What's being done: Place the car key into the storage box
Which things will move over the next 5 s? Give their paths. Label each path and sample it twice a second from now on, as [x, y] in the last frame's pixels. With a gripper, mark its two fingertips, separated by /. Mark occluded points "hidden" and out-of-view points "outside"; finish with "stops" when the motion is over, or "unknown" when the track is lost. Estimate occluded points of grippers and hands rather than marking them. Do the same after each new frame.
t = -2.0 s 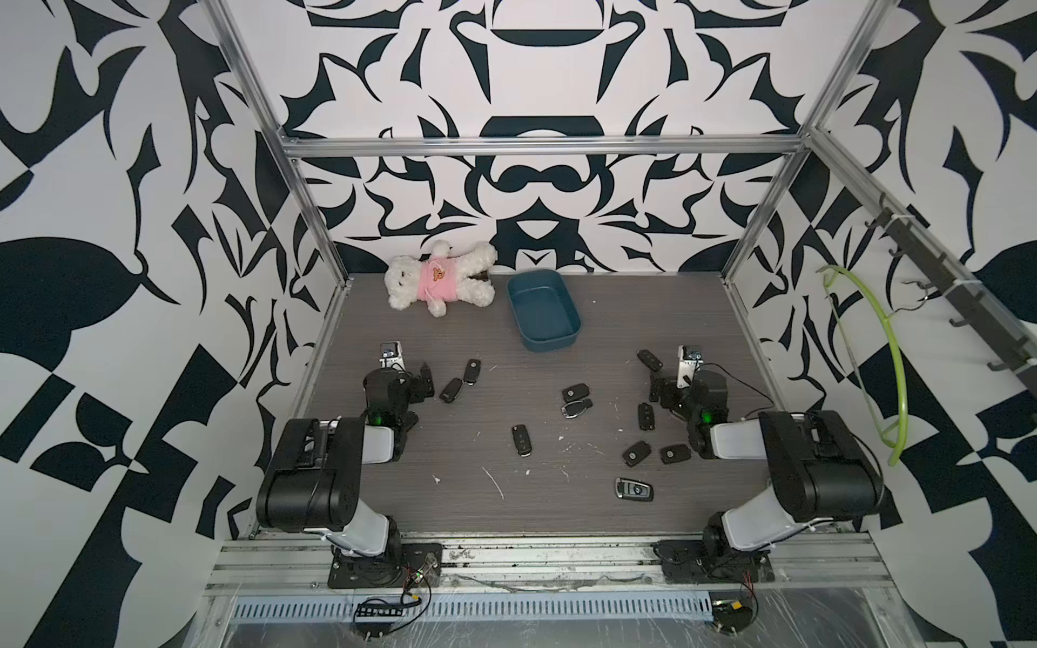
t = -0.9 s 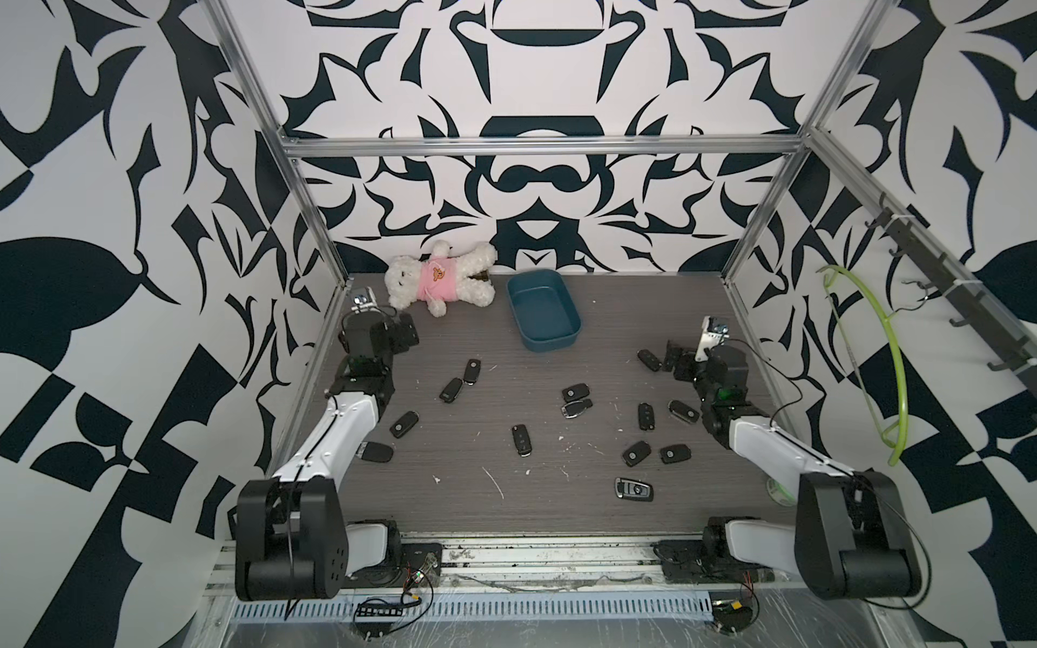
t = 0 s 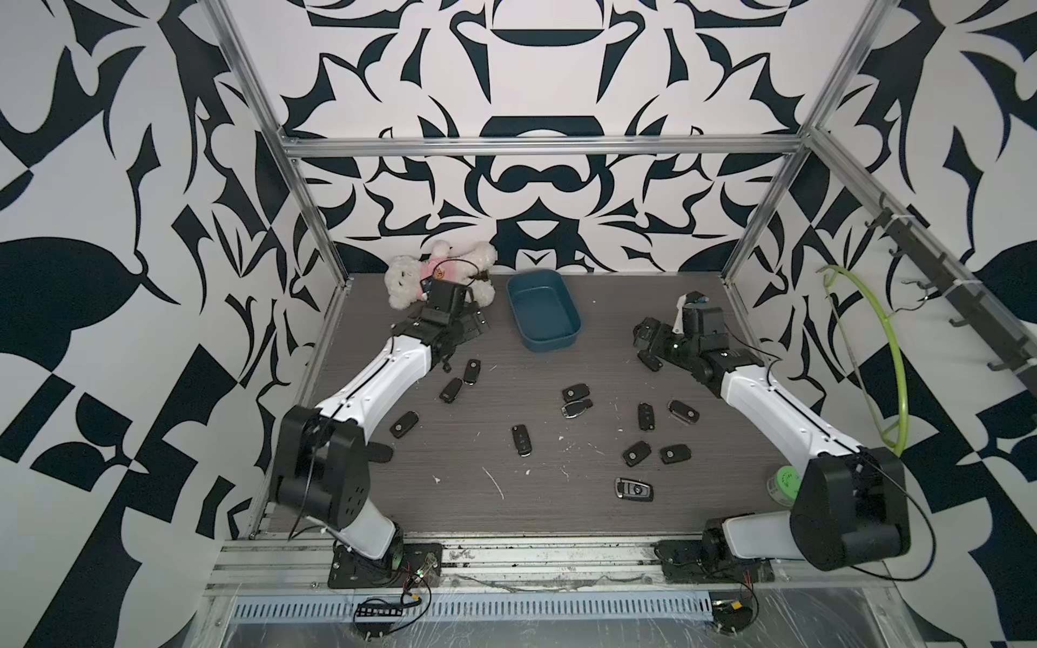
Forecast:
teal storage box: [543, 309] [543, 309] [543, 311] [536, 348] [542, 375] [546, 390] stops
robot's left gripper: [442, 334]/[479, 317] [491, 318]/[524, 307] [505, 329]/[519, 327] [500, 363]/[506, 363] [503, 403]/[510, 404] [504, 393]/[530, 397] [491, 346]/[534, 343] [463, 354]/[507, 346] [468, 351]/[511, 344] stops
robot's right gripper: [635, 330]/[670, 346] [621, 336]/[659, 347] [627, 338]/[666, 350] [617, 344]/[656, 354] [604, 354]/[643, 362] [621, 351]/[659, 359] [640, 345]/[677, 356] [628, 355]/[659, 363] [626, 360]/[650, 364] [634, 360]/[650, 363] [636, 360]/[648, 362]

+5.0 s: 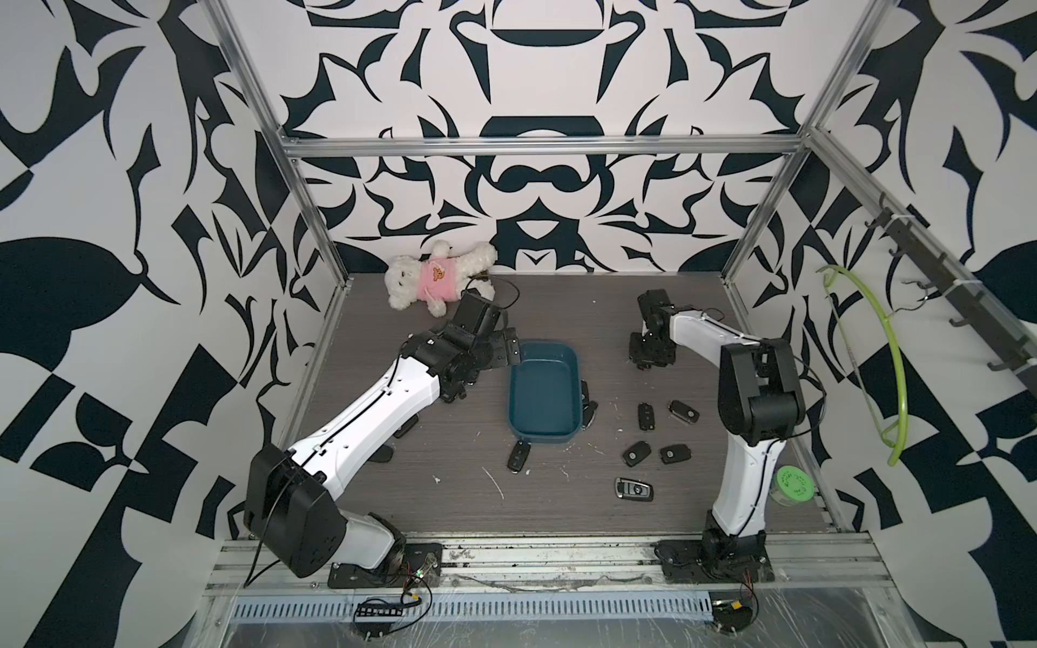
black car key: [645, 358] [616, 348] [557, 355] [556, 369] stops
robot's left gripper: [472, 351]/[515, 345] [465, 353]/[508, 346] [454, 356]/[496, 347] [449, 359]/[492, 350] [449, 360]/[491, 352] [451, 358]/[493, 351] [448, 363]/[488, 355] [461, 361]/[488, 359] [457, 372]/[482, 370] [464, 368]/[478, 367] [466, 371]/[480, 369]
robot's right gripper: [636, 360]/[648, 362] [608, 350]/[621, 351] [556, 355]/[570, 355] [552, 373]/[564, 372] [553, 375]/[567, 374] [550, 368]/[571, 367] [542, 347]/[583, 349] [554, 343]/[596, 345] [557, 344]/[599, 345] stops

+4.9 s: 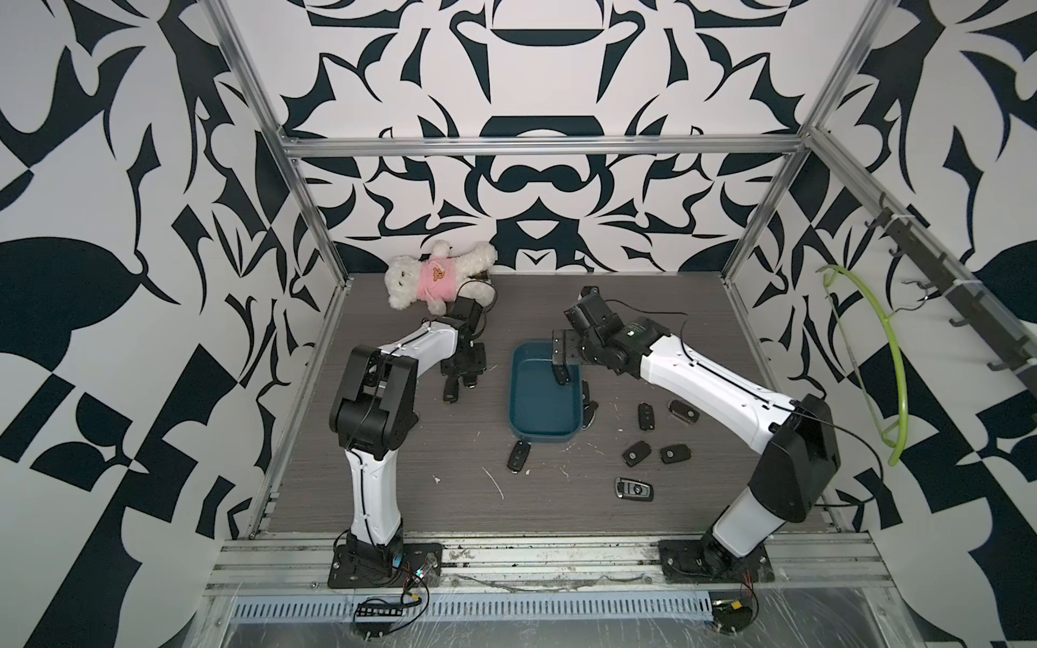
black car key with silver trim: [470, 374] [496, 369] [544, 373] stops
robot's left gripper: [465, 372]/[478, 370] [489, 366]/[503, 364] [538, 368]/[552, 366] [537, 370]/[551, 369] [539, 373]/[552, 372] [539, 371]/[553, 371] [532, 369]/[555, 370] [522, 356]/[561, 355] [532, 355]/[571, 351] stops
robot's right gripper: [556, 346]/[598, 347] [568, 358]/[610, 359] [590, 363]/[634, 366] [604, 363]/[647, 369] [606, 365]/[650, 371] [607, 367]/[651, 373] [607, 368]/[651, 373] [618, 375]/[655, 383] [632, 407]/[661, 415] [634, 419]/[657, 424] [636, 417]/[653, 421]

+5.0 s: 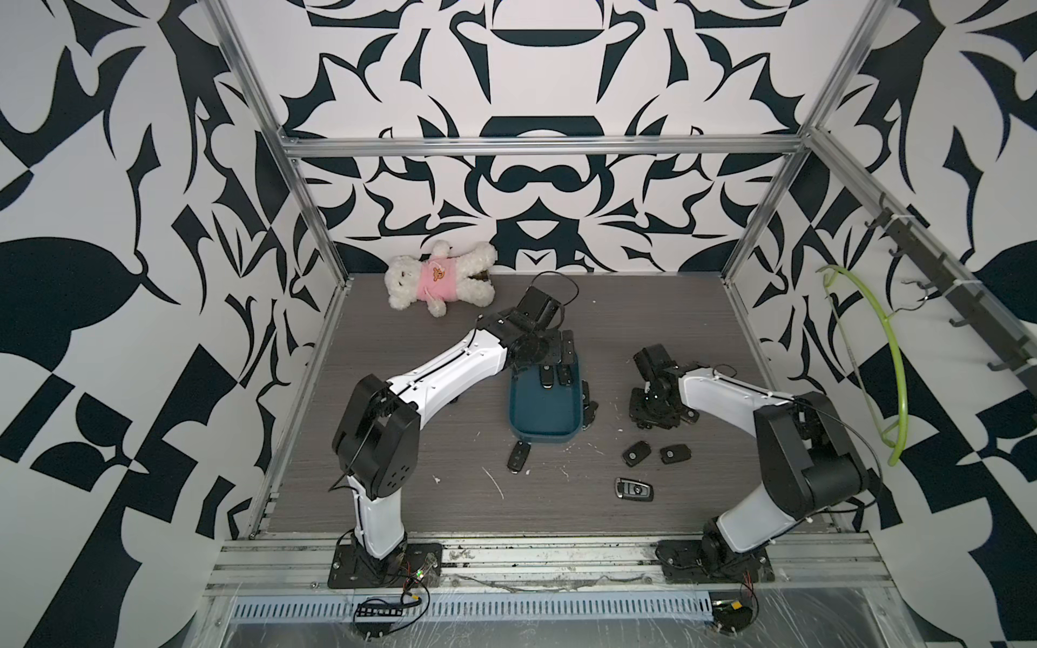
black car key: [645, 416] [620, 393] [589, 375] [544, 373] [532, 373] stops
robot's left gripper: [532, 355]/[571, 351] [527, 352]/[567, 349] [487, 353]/[528, 346] [457, 366]/[500, 356] [443, 369]/[487, 357] [442, 371]/[486, 359] [442, 371]/[486, 359] [444, 372]/[487, 361] [474, 372]/[515, 364] [514, 356]/[554, 352] [530, 359]/[569, 357]
robot's right gripper: [636, 417]/[653, 421] [633, 397]/[648, 401] [576, 374]/[590, 374] [533, 375]/[547, 375] [522, 377]/[535, 376] [528, 376]/[541, 375] [525, 374]/[544, 374] [527, 363]/[543, 363] [554, 363]/[584, 367] [629, 371]/[671, 385] [666, 386]/[706, 405]

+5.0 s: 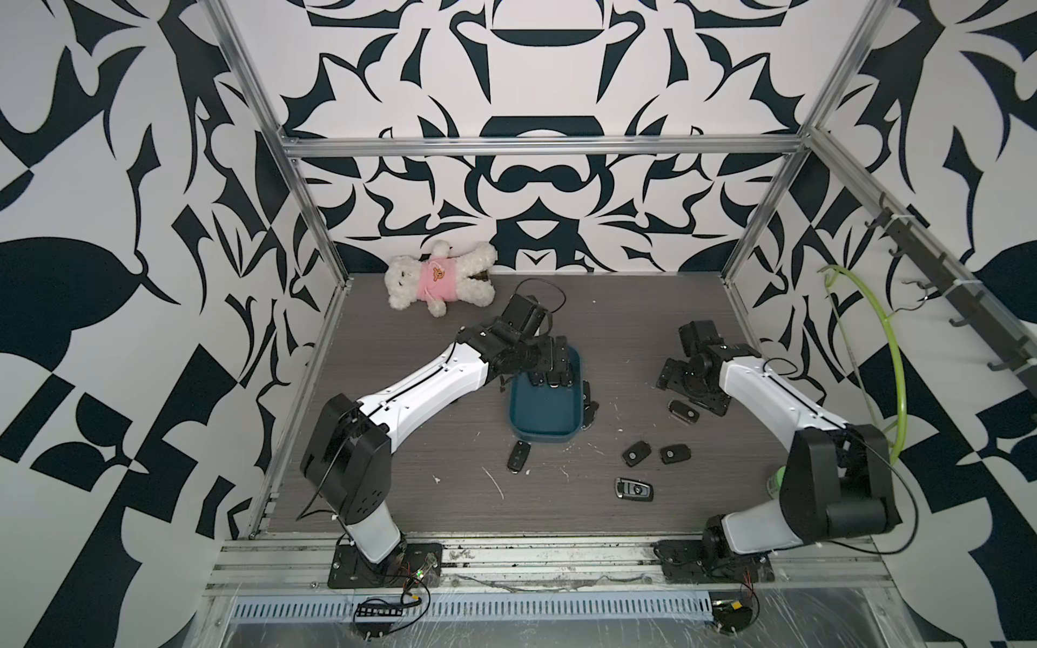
black car key: [684, 411] [683, 411] [682, 411] [676, 410] [670, 407] [620, 382] [541, 382] [526, 381] stops
robot's left gripper: [529, 359]/[569, 356] [526, 363]/[566, 360] [525, 365]/[565, 363] [523, 366]/[563, 364] [520, 364]/[560, 362] [500, 357]/[542, 354] [474, 366]/[517, 360] [459, 371]/[504, 363] stops
robot's right gripper: [666, 385]/[707, 404] [657, 392]/[694, 411] [654, 406]/[684, 418] [658, 409]/[684, 420] [662, 410]/[675, 416] [611, 373]/[625, 376] [534, 384]/[547, 384] [517, 385]/[529, 384] [513, 384]/[530, 383] [515, 373]/[536, 374] [526, 376]/[566, 376]

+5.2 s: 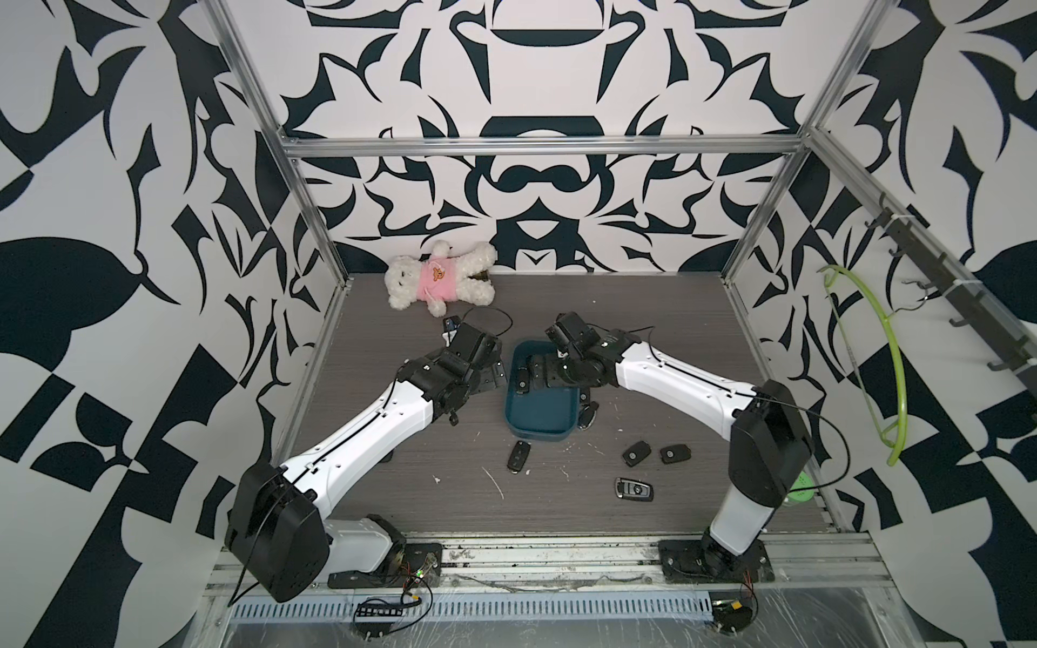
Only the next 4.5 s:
black car key: hidden hidden [450, 390] [450, 390] [451, 389] [459, 385] [516, 384] [525, 387] [533, 390] [536, 390]
robot's left gripper: [453, 378]/[496, 367] [435, 400]/[470, 388] [438, 403]/[460, 397] [442, 397]/[461, 392] [446, 392]/[459, 389] [455, 387]/[470, 384] [513, 380]/[528, 379] [533, 394]/[547, 394] stops
robot's right gripper: [533, 377]/[573, 376] [549, 375]/[590, 373] [558, 369]/[600, 368] [559, 370]/[601, 369] [559, 371]/[601, 370] [561, 373]/[604, 373] [578, 378]/[622, 379] [589, 381]/[634, 383] stops

